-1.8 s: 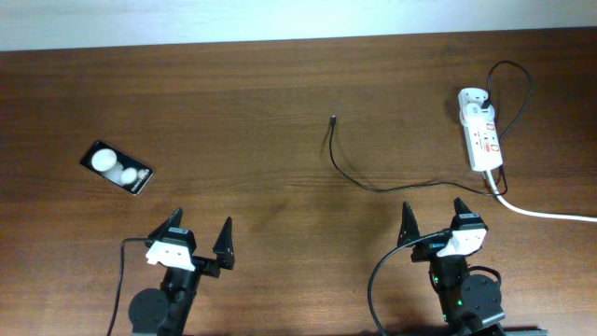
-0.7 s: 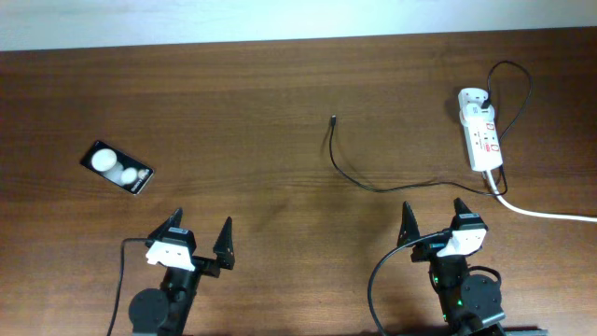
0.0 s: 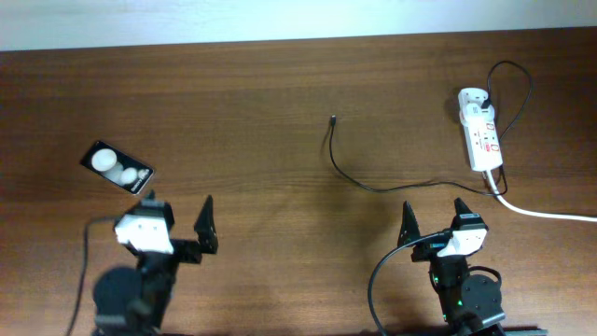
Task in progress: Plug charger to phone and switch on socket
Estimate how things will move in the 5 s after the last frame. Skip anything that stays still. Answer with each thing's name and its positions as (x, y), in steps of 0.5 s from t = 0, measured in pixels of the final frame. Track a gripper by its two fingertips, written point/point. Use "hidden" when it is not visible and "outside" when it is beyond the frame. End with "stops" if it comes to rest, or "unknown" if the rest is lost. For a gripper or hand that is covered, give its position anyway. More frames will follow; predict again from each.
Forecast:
black smartphone: (117, 168) (117, 168) (117, 168) (117, 168) (117, 168) (117, 169) (117, 171) (118, 173) (118, 173) (178, 150) (238, 157)
robot's left gripper: (154, 193)/(208, 197) (161, 145)/(211, 144) (115, 188)/(152, 157) (103, 178)/(126, 141) (112, 188)/(132, 153) (108, 187)/(126, 152) (104, 191)/(127, 161) (109, 190)/(127, 164) (110, 189)/(127, 165) (150, 162)/(172, 143) (267, 152)/(294, 144)

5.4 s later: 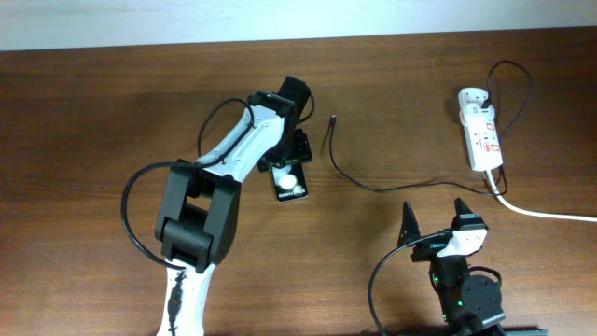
black smartphone: (286, 169) (279, 162) (275, 163) (274, 163) (274, 163) (275, 164) (277, 166) (272, 169) (263, 162) (261, 157) (263, 156)
robot's left gripper: (273, 166)/(302, 160) (267, 159)/(295, 156) (259, 165)/(298, 161) (259, 168)/(297, 161) (259, 168)/(291, 162) (260, 167)/(289, 161) (264, 167)/(295, 164) (260, 177)/(289, 166) (259, 173)/(285, 157) (259, 166)/(282, 146) (259, 166)/(282, 145)
robot's right gripper: (407, 203)/(455, 200) (407, 203)/(455, 200) (407, 203)/(455, 200) (407, 203)/(455, 200) (407, 203)/(455, 200) (407, 203)/(455, 200) (407, 203)/(455, 200) (407, 203)/(455, 200) (407, 203)/(455, 200) (407, 203)/(455, 200) (369, 229)/(383, 221)

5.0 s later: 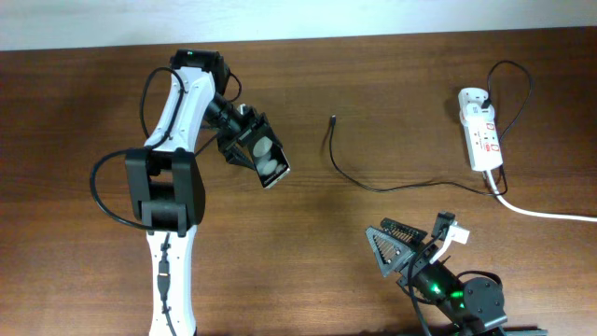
black smartphone: (263, 156) (264, 154) (264, 154) (273, 160) (283, 165) (309, 151) (325, 133) (278, 133) (273, 133) (275, 125) (269, 120)
robot's left gripper: (259, 166)/(282, 145) (260, 163)/(282, 143) (260, 164)/(282, 144) (261, 161)/(282, 140) (249, 163)/(278, 135) (236, 118)/(265, 101) (250, 147)/(275, 139) (285, 151)/(303, 135) (283, 133)/(293, 113) (281, 121)/(284, 111) (280, 115)/(280, 115)
robot's right gripper: (369, 229)/(383, 221) (332, 205)/(355, 203) (263, 165)/(287, 168) (274, 158)/(282, 162) (294, 171)/(295, 171) (352, 150)/(352, 150) (339, 141)/(339, 142) (294, 142)/(294, 142) (290, 141)/(290, 142) (294, 131)/(294, 132) (292, 125)/(302, 149)

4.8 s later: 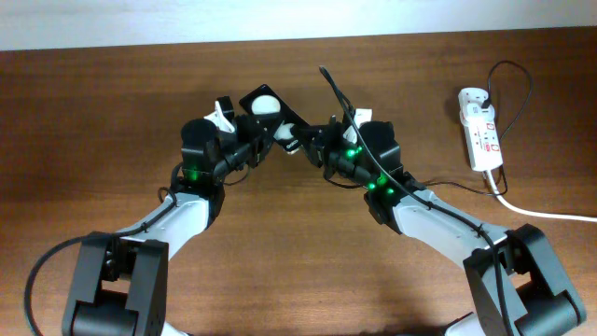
black smartphone: (275, 119) (260, 121) (285, 142) (298, 144) (298, 145) (298, 146) (297, 146) (279, 144) (260, 142) (256, 141) (256, 141)
robot's left gripper: (281, 119)/(281, 116) (265, 118)/(265, 118) (287, 139)/(287, 139) (301, 140)/(301, 140) (303, 143)/(303, 143) (302, 143)/(302, 143) (302, 142)/(302, 142) (288, 146)/(288, 145) (260, 139)/(260, 139) stops
robot's right gripper: (295, 131)/(295, 131) (304, 138)/(324, 158) (356, 191)/(397, 202) (366, 202)/(408, 212) (366, 203)/(409, 212) (366, 203)/(409, 212) (366, 203)/(409, 212) (355, 174)/(395, 183) (331, 118)/(365, 121) (323, 124)/(345, 126) (337, 135)/(337, 135)

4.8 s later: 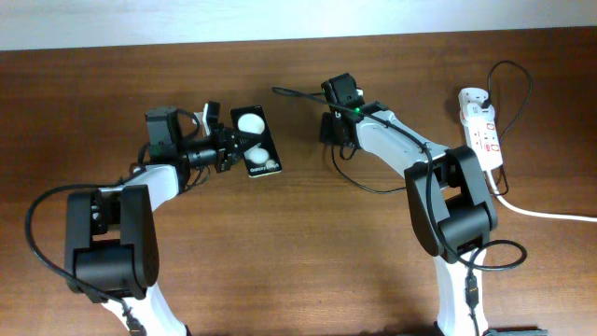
black smartphone: (256, 141) (256, 141) (282, 140) (302, 138) (294, 126) (290, 119) stops
black charger cable: (438, 182) (448, 190) (449, 199) (449, 205) (443, 198) (439, 192) stops
robot's left gripper: (260, 139)/(260, 139) (260, 139)/(260, 139) (283, 144)/(283, 144) (307, 133)/(307, 133) (295, 117)/(295, 117) stops
robot's right gripper: (331, 132)/(340, 133) (348, 145)/(348, 145) (364, 221)/(364, 220) (322, 217)/(323, 217) (311, 193)/(311, 193) (312, 179)/(312, 179) (307, 183)/(307, 183) stops

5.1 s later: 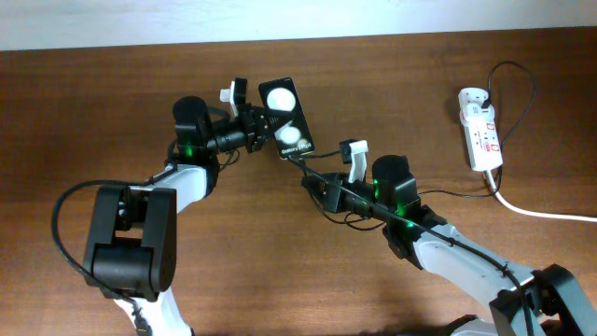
black smartphone: (286, 118) (285, 118) (287, 118) (289, 122) (290, 134) (268, 155) (261, 160) hidden hidden hidden hidden
robot's left gripper: (291, 117)/(291, 117) (291, 117)/(291, 116) (293, 117)/(294, 117) (296, 117)/(296, 117) (297, 125)/(297, 125) (272, 155)/(273, 154) (238, 180)/(264, 157) (262, 156)/(294, 164) (276, 166)/(309, 179) stops
robot's right gripper: (304, 181)/(304, 181) (304, 180)/(304, 180) (303, 180)/(304, 180) (304, 178)/(304, 178) (299, 200)/(327, 194) (337, 206)/(377, 201) (340, 212)/(380, 208) (452, 135)/(481, 145) (501, 122)/(501, 122) (493, 122)/(493, 122) (489, 123)/(489, 123)

